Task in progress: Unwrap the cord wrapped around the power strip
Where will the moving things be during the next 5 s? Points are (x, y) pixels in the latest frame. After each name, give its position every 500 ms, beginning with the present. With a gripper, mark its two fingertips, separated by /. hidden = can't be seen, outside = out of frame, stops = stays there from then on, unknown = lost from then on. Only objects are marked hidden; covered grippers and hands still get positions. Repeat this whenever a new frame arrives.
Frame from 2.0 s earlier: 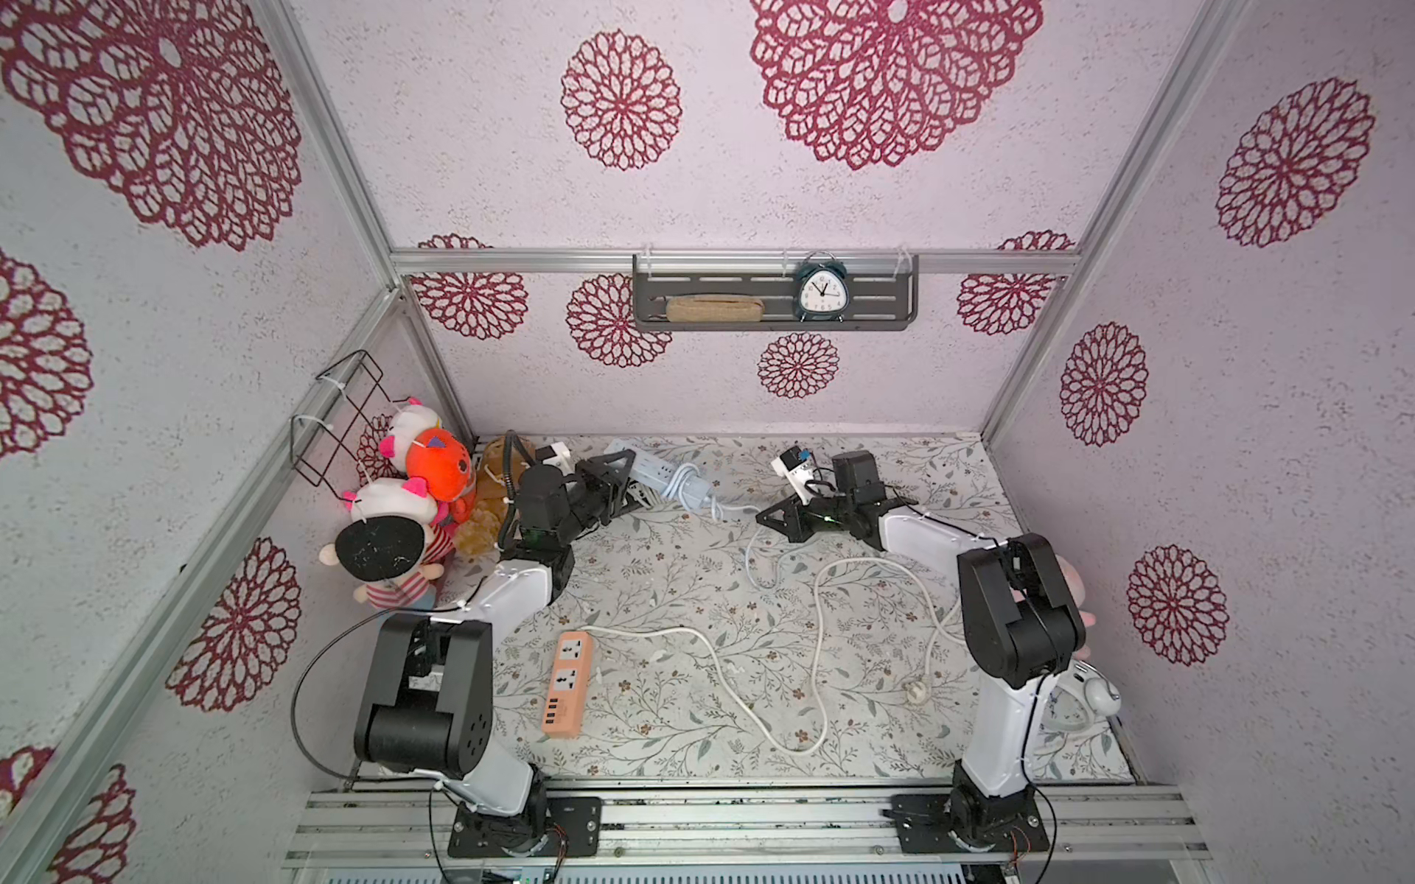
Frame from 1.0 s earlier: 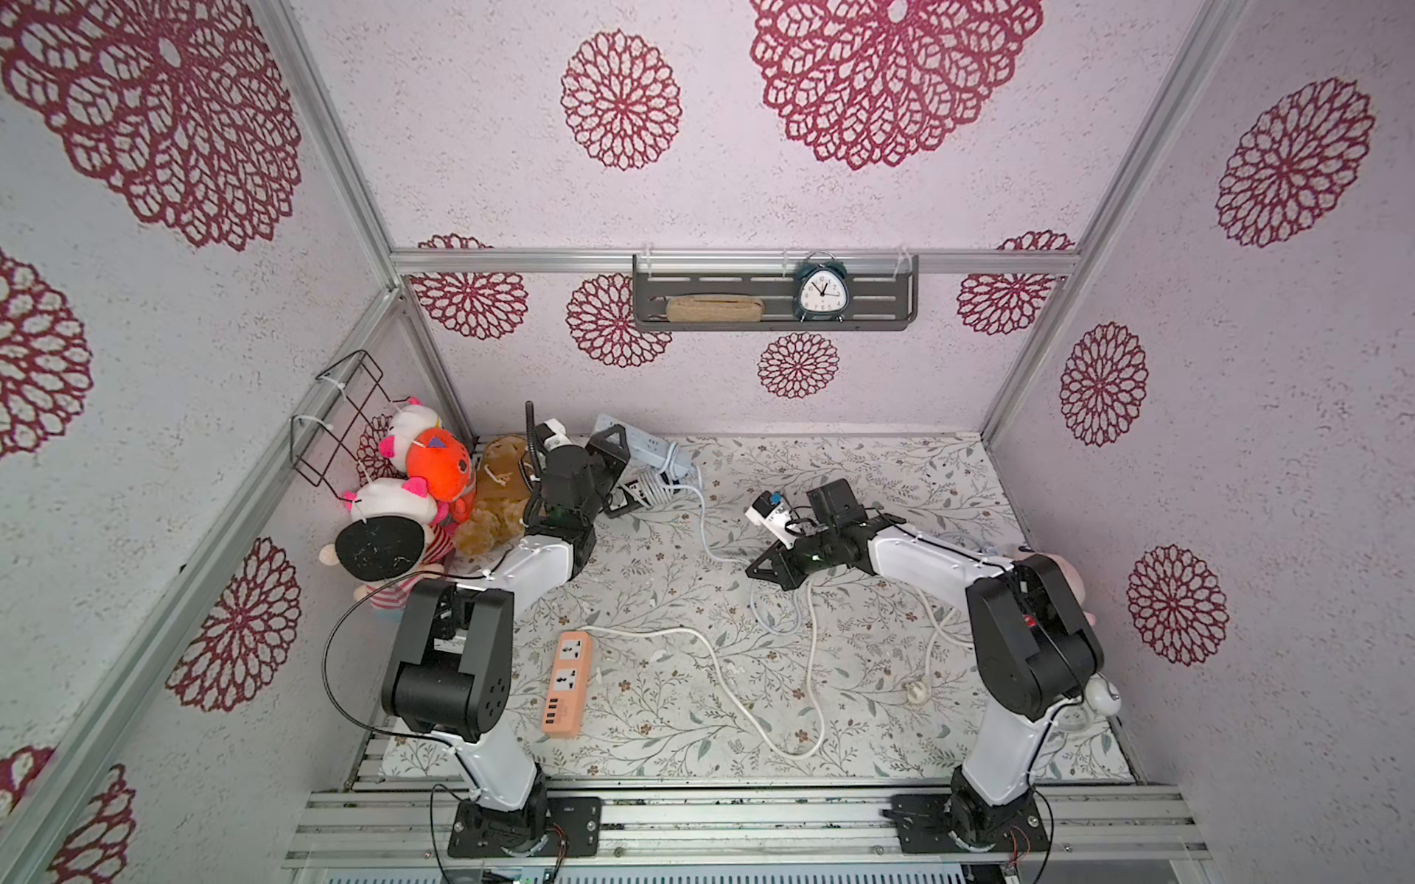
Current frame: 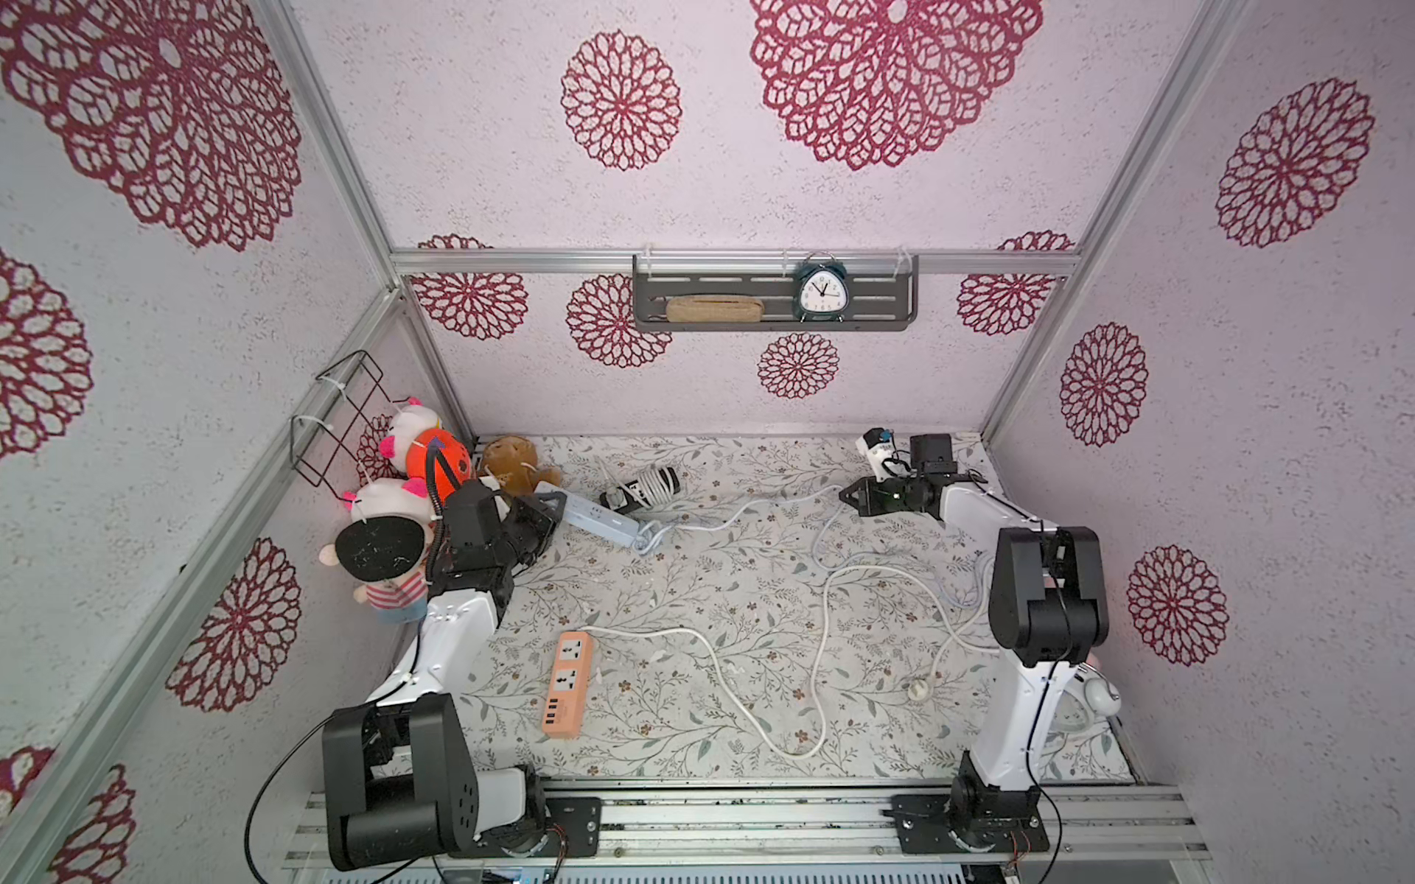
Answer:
light blue power strip: (595, 519) (585, 517) (577, 513) (580, 509) (592, 499) (612, 495) (607, 495) (560, 484) (514, 473) (490, 495) (498, 508)
robot's left gripper: (557, 508)/(562, 497) (549, 510)/(553, 498) (542, 507)/(546, 495) (550, 498)/(555, 486) (550, 485)/(556, 473) (574, 473)/(580, 462) (586, 476)/(592, 466) (563, 458)/(569, 447) (481, 458)/(485, 445) (450, 494)/(453, 481) (452, 509)/(454, 496)
robot's right gripper: (843, 495)/(846, 495) (815, 493)/(818, 492) (759, 478)/(762, 477) (758, 490)/(779, 479) (762, 496)/(785, 473) (682, 533)/(693, 502) (673, 522)/(675, 517) (700, 543)/(701, 540) (771, 527)/(773, 524) (805, 512)/(808, 510) (810, 512)/(813, 510)

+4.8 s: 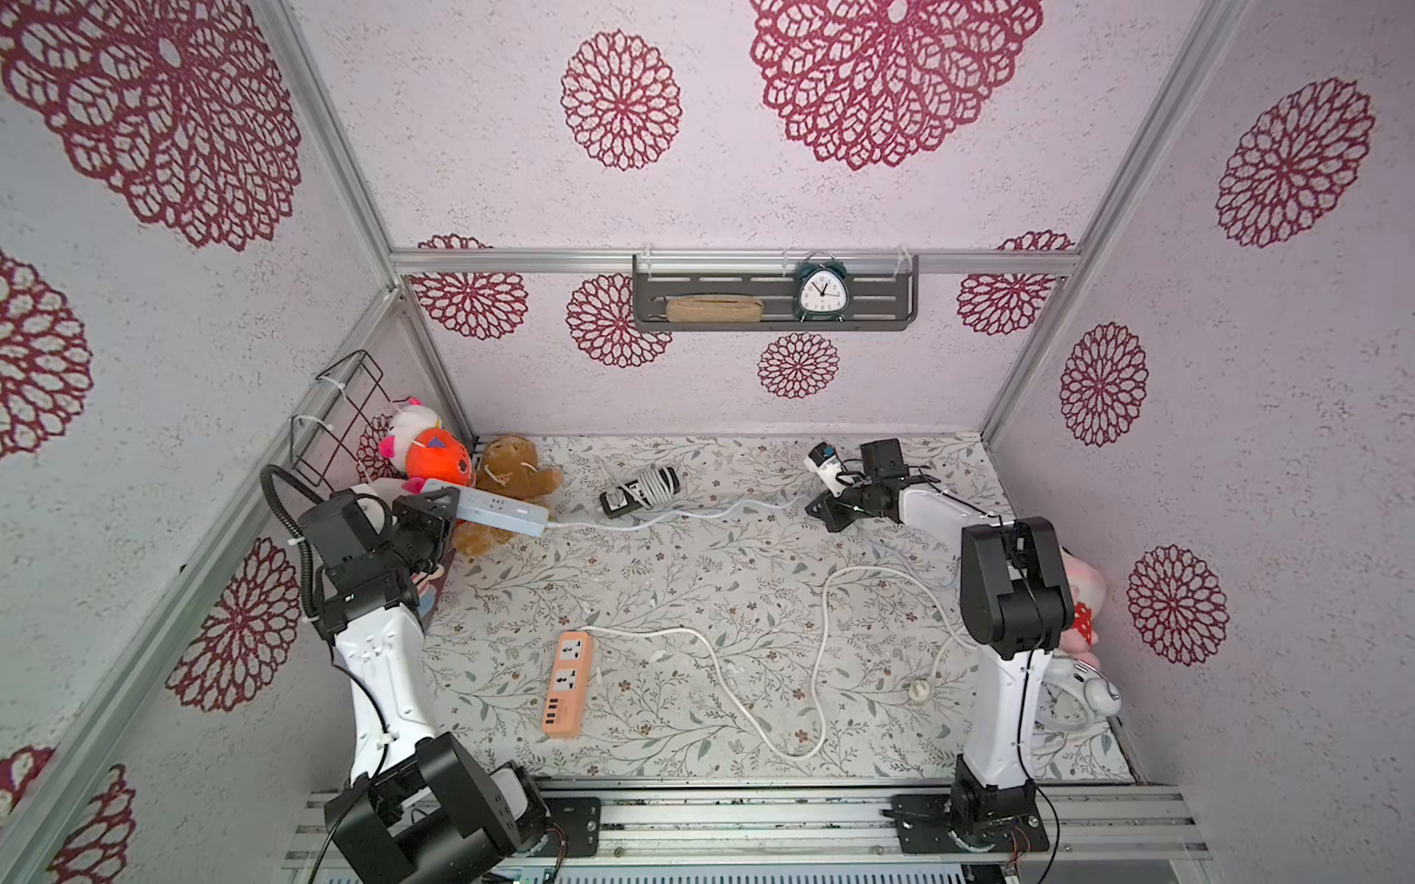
light blue power strip: (486, 508) (515, 508) (599, 507) (643, 495) (658, 496) (677, 514) (706, 540) (719, 553) stops
robot's left gripper: (450, 506)/(452, 493) (483, 502)/(488, 489) (586, 495)/(593, 484) (614, 473)/(622, 464) (630, 472)/(639, 464) (618, 486)/(656, 469) (635, 512)/(670, 534) (681, 534)/(704, 571) (704, 552)/(720, 581) (703, 547)/(722, 581) (700, 540)/(725, 580)
robot's right gripper: (811, 510)/(814, 508) (804, 523)/(821, 515) (736, 507)/(756, 482) (677, 532)/(694, 499) (672, 528)/(680, 509) (699, 544)/(706, 527) (762, 564)/(761, 545) (766, 576)/(761, 556) stops

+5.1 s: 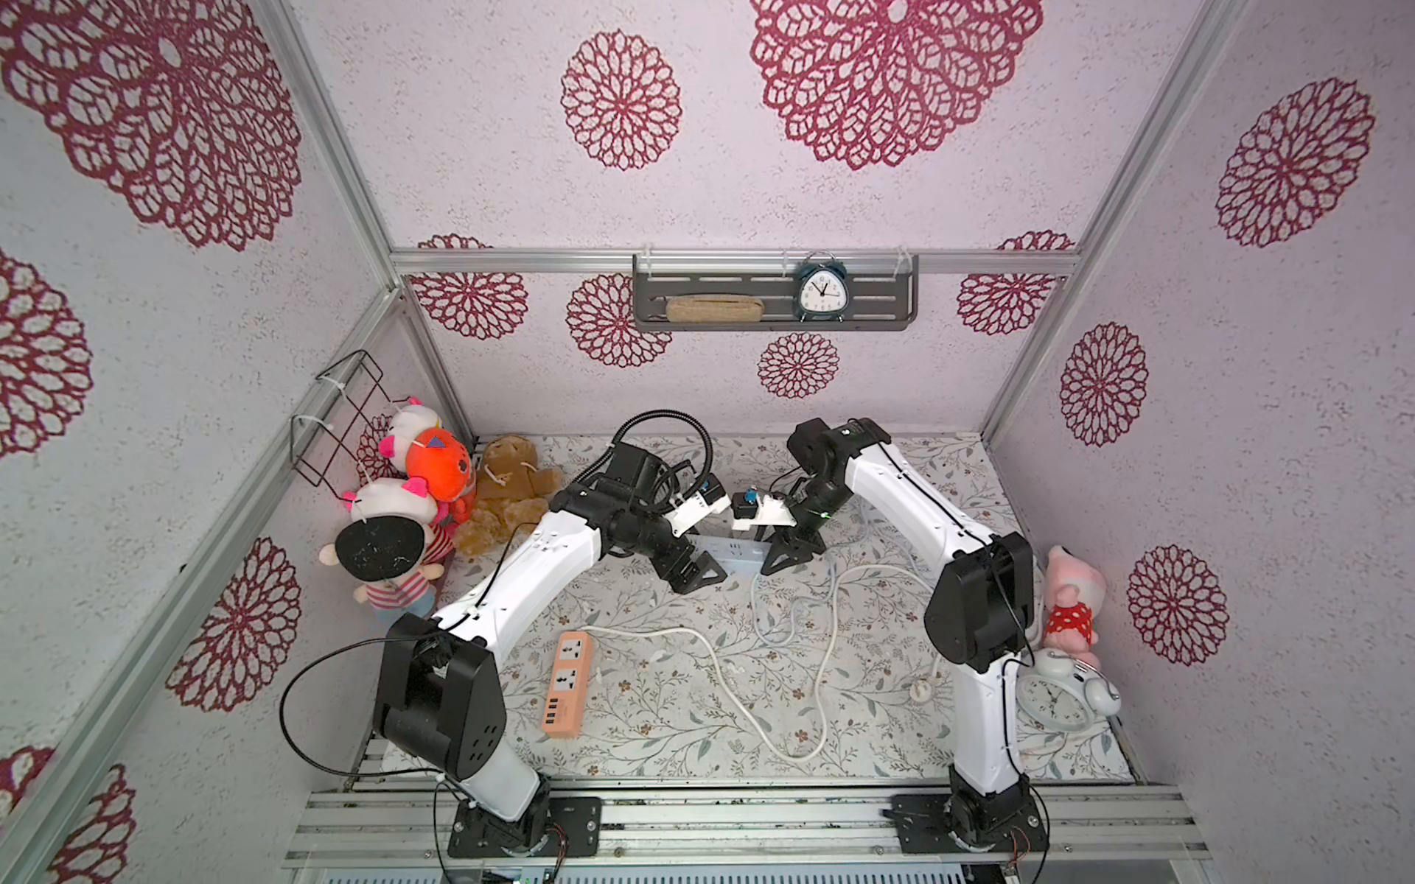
light blue power strip: (725, 555) (727, 546) (720, 548) (692, 549) (602, 545) (550, 595) (537, 606) stops
robot's left gripper: (700, 538)/(725, 579) (701, 539)/(724, 575) (708, 549)/(720, 569) (679, 564)/(696, 578) (570, 557)/(598, 558) (527, 602)/(554, 594) (534, 608)/(557, 595) (527, 632)/(554, 614) (510, 614)/(550, 592) (535, 544)/(580, 529) (545, 513)/(590, 502)
robot's right gripper: (764, 573)/(757, 552) (766, 566)/(759, 544) (766, 565)/(757, 543) (757, 534)/(762, 497) (784, 499)/(815, 478) (790, 515)/(822, 500) (790, 514)/(822, 499) (824, 502)/(859, 499) (866, 506)/(900, 508) (819, 474)/(855, 473) (803, 507)/(837, 504)

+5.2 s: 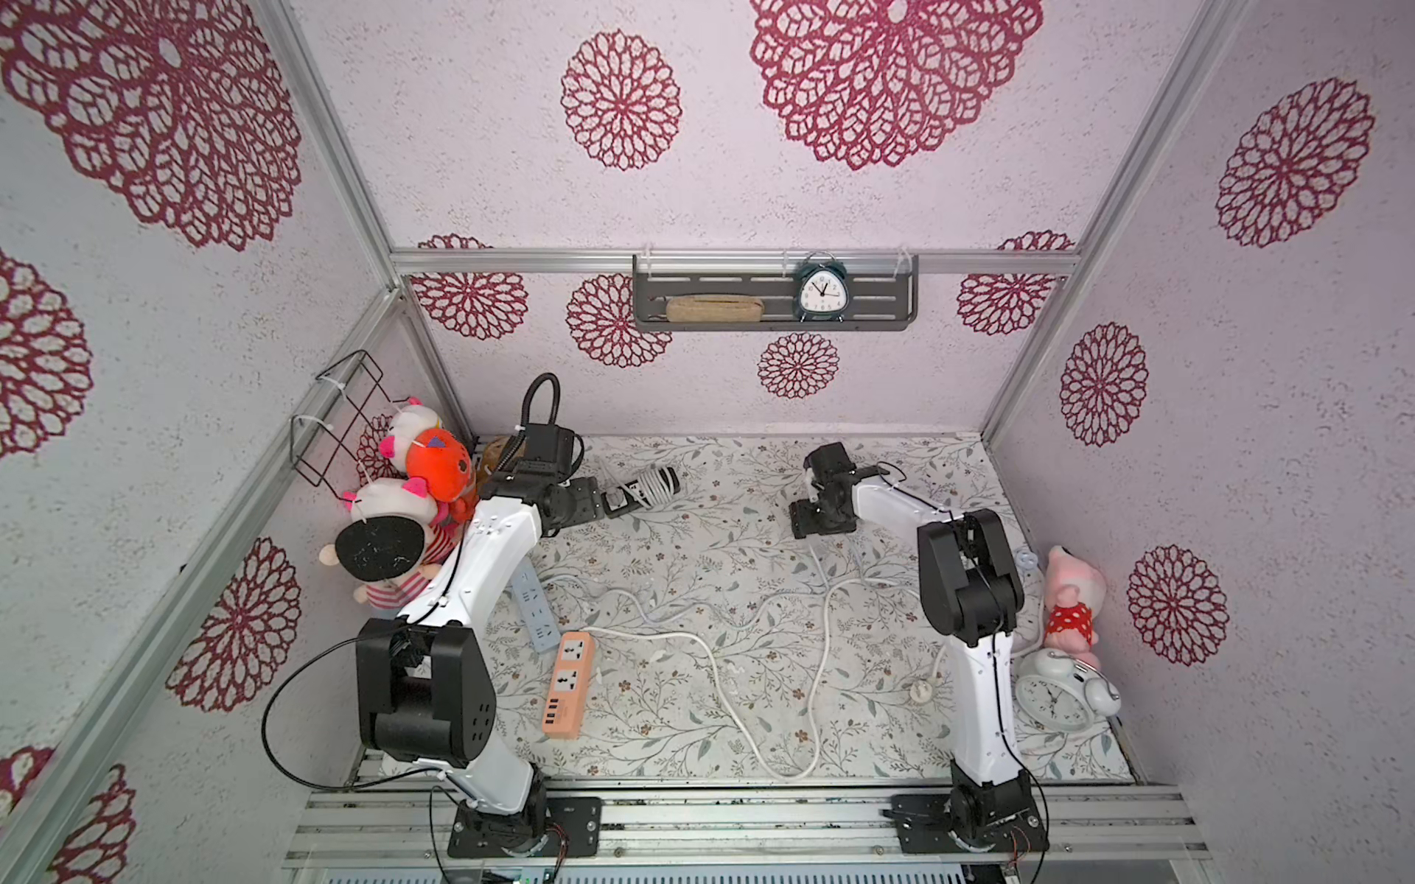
black power strip with white cord: (639, 491) (639, 491) (639, 491) (640, 492) (641, 495) (636, 512) (631, 525) (634, 525) (631, 529) (653, 530) (677, 526)
robot's left gripper: (547, 515)/(592, 504) (560, 499)/(613, 489) (617, 456)/(654, 462) (650, 473)/(685, 499) (630, 482)/(667, 508) (628, 501)/(654, 505) (626, 497)/(673, 491) (607, 503)/(654, 501) (612, 507)/(644, 500) (614, 542)/(631, 511) (642, 544)/(646, 508)
robot's right gripper: (793, 529)/(827, 526) (782, 507)/(820, 506) (794, 560)/(831, 560) (797, 567)/(834, 567) (796, 567)/(833, 567) (796, 569)/(832, 569) (792, 568)/(828, 570) (793, 574)/(829, 576) (780, 579)/(816, 579) (756, 565)/(789, 570) (706, 525)/(735, 527)

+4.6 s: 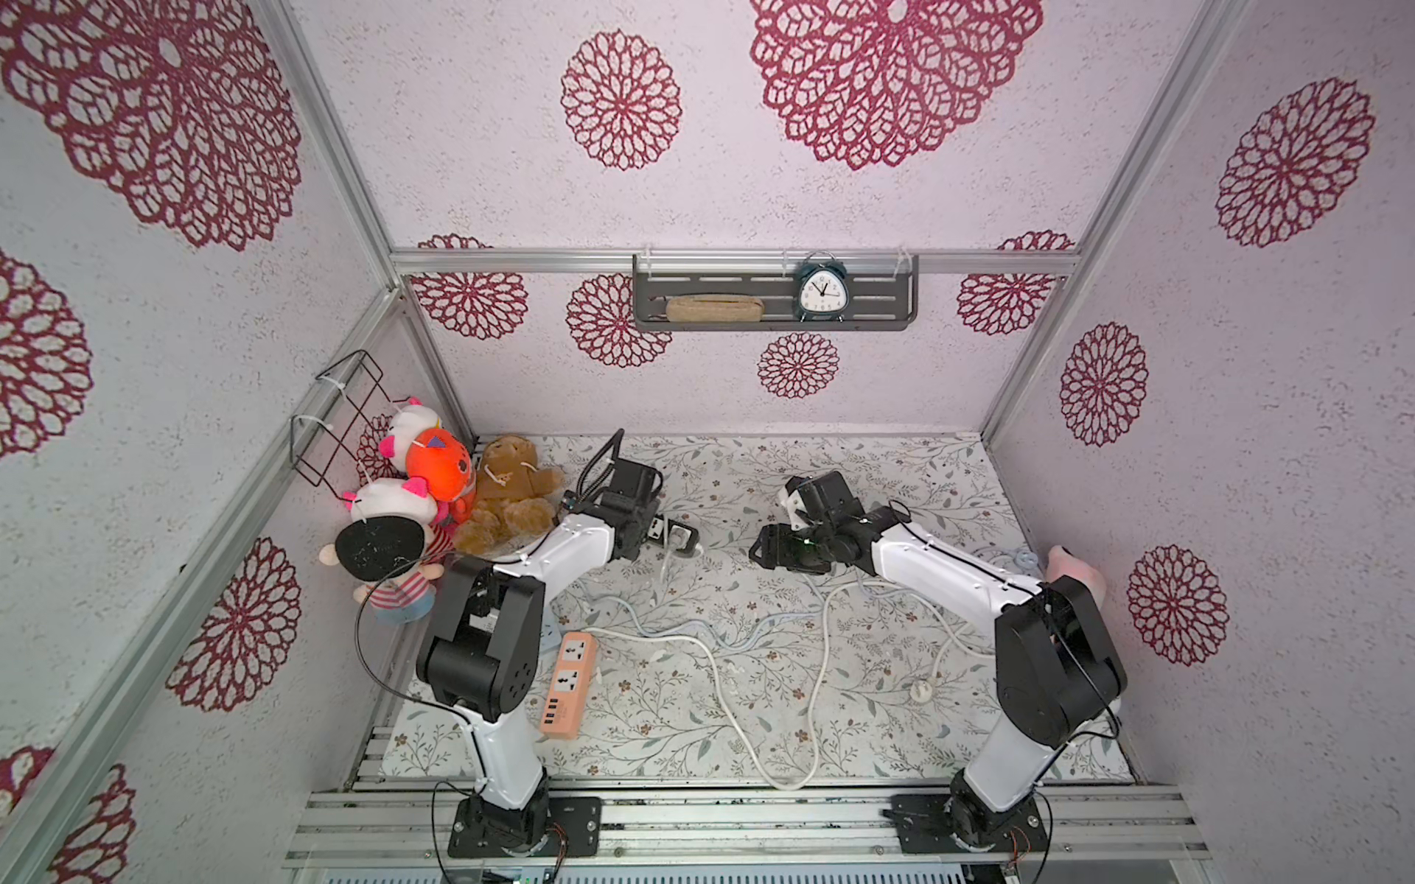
black power strip with white cord: (659, 530) (681, 525) (691, 524) (692, 524) (701, 528) (724, 539) stops
robot's left gripper: (627, 538)/(641, 505) (642, 541)/(644, 505) (645, 535)/(645, 499) (649, 534)/(654, 499) (666, 545)/(672, 511) (650, 516)/(692, 491) (685, 548)/(723, 572) (683, 530)/(721, 560) (688, 546)/(714, 567) stops
robot's right gripper: (750, 556)/(781, 561) (704, 529)/(731, 531) (691, 542)/(715, 542) (692, 546)/(708, 544) (715, 552)/(724, 550) (756, 544)/(765, 543) (751, 530)/(759, 528) (743, 537)/(751, 536) (739, 530)/(746, 528) (746, 518)/(768, 510) (741, 513)/(764, 504)

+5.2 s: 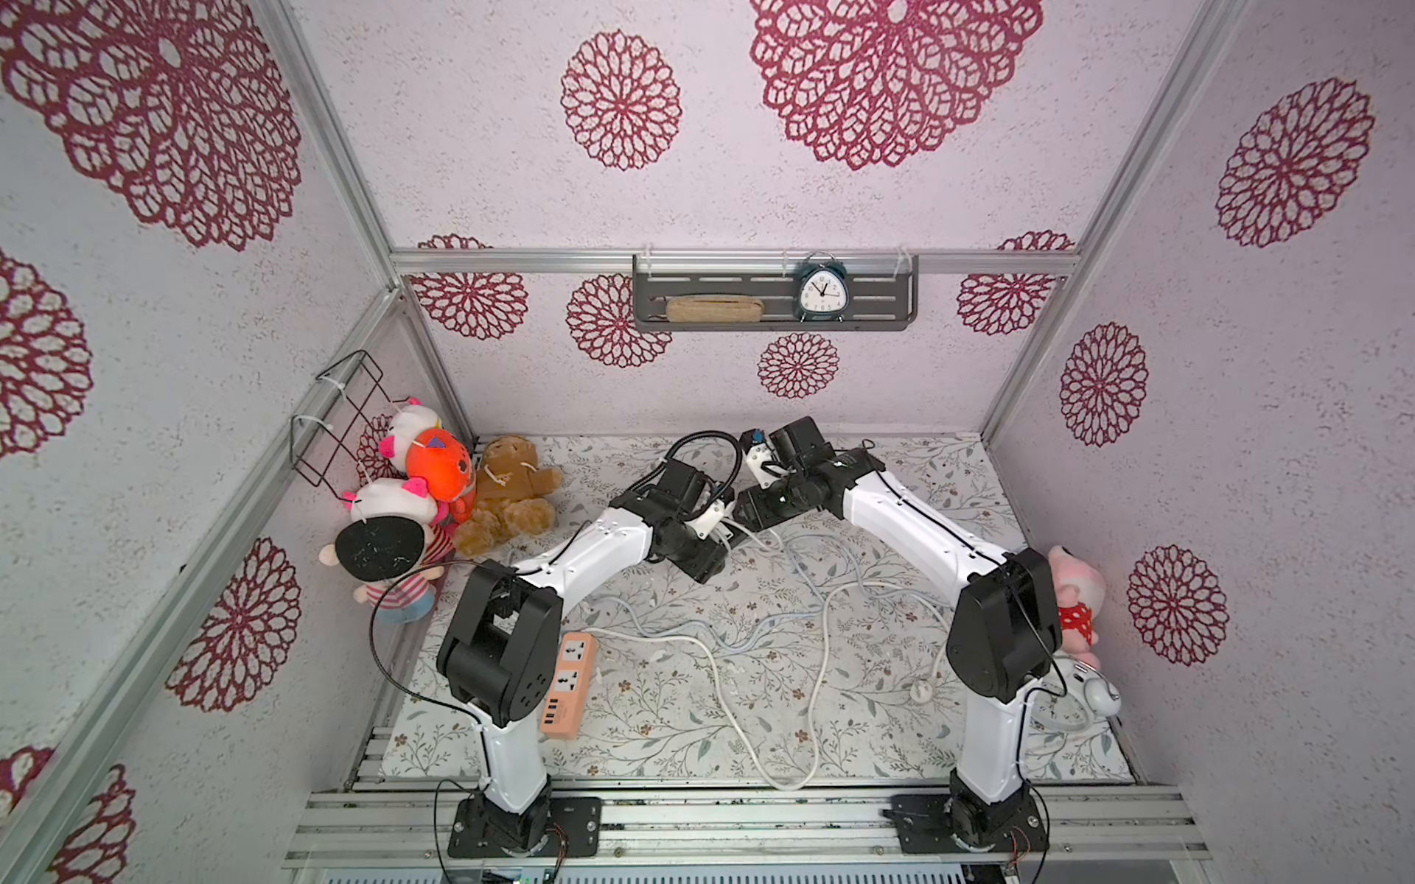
robot's right gripper: (735, 516)/(756, 508) (738, 519)/(753, 513) (737, 517)/(746, 513) (747, 511)/(756, 506) (753, 502)/(764, 500) stops

